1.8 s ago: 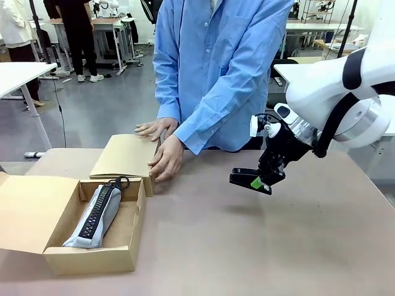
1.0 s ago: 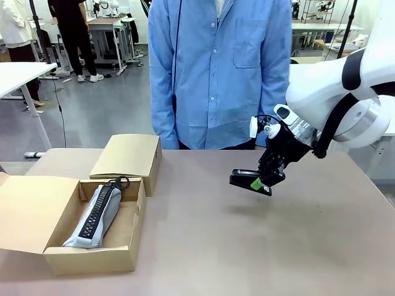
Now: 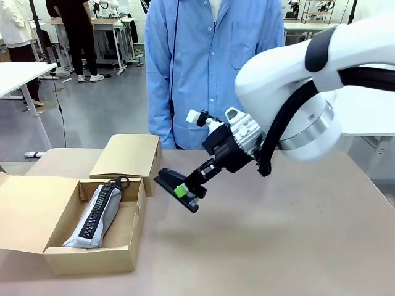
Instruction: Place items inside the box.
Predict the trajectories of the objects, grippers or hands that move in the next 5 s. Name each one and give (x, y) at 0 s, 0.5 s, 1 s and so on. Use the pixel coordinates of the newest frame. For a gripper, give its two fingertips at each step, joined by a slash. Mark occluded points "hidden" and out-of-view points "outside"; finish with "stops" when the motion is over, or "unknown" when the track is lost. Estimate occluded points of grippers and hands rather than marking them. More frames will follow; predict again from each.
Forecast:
black stapler: (178, 190) (164, 184) (118, 211) (111, 223) (112, 208) (112, 207) (124, 226) (127, 237) stops
robot's right gripper: (182, 191)/(177, 193) (168, 187)/(162, 189) (125, 213)/(113, 212) (117, 226)/(105, 225) (118, 207)/(106, 205) (119, 206)/(104, 204) (126, 209)/(101, 205) (130, 207)/(94, 201) (118, 197)/(82, 187) (158, 173)/(138, 153) (158, 173)/(138, 153)

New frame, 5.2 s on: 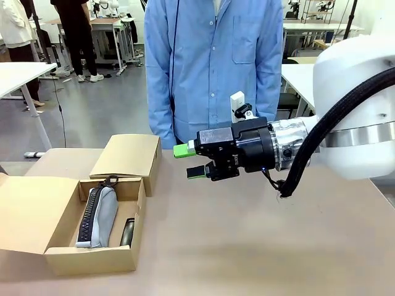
robot's right gripper: (158, 173)/(138, 153) (172, 174)/(157, 153) (194, 152)/(186, 123) (268, 142)/(279, 106) (370, 160)/outside (376, 161)/outside stops

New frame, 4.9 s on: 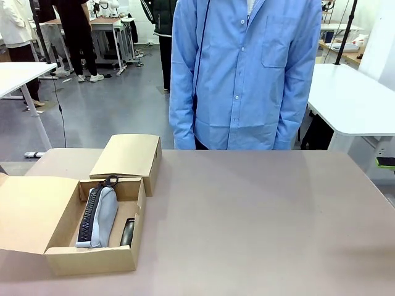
cardboard box with hinged lid: (72, 223) (72, 223) (72, 223) (72, 223) (72, 223) (71, 215) (72, 210) (96, 219) (97, 222) (97, 225) (97, 226)
robot's left gripper: outside outside outside outside (11, 215)/(26, 193) outside/(16, 171) (11, 204)/(37, 176) (51, 222)/(76, 193) (103, 213)/(116, 185) (116, 222)/(128, 195) (116, 220)/(128, 193)

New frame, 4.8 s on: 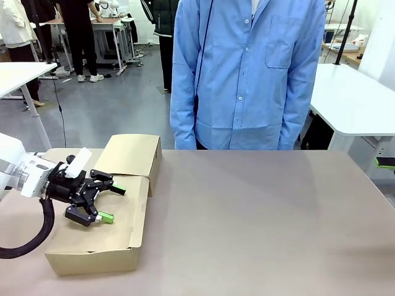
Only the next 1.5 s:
robot's left gripper: (116, 222)/(128, 195) (95, 211)/(112, 185) (45, 156)/(55, 154) (33, 137)/(40, 154)

